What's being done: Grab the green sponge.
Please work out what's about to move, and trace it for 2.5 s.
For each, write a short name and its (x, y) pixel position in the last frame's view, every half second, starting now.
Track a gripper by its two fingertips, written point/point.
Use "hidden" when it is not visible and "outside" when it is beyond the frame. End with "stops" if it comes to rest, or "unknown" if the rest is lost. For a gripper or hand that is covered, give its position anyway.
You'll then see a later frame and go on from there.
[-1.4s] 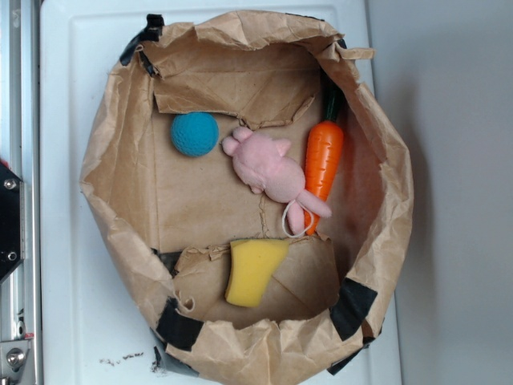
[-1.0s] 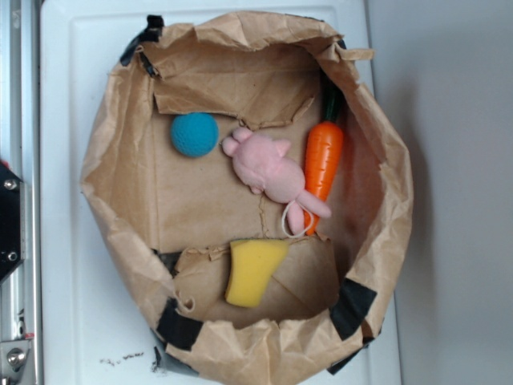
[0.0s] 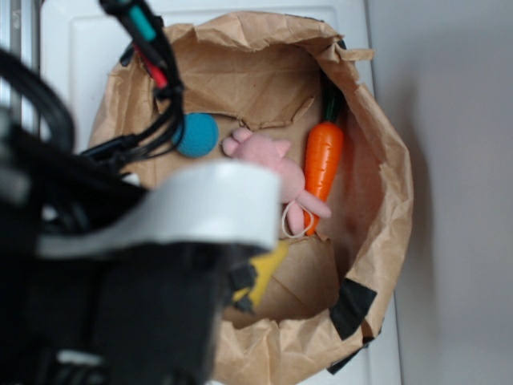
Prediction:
black robot gripper: (135, 184)/(166, 318) (244, 142)/(279, 267) (218, 144)/(260, 258) (209, 187)/(267, 288) (209, 216)/(274, 302) (223, 222)/(281, 290)

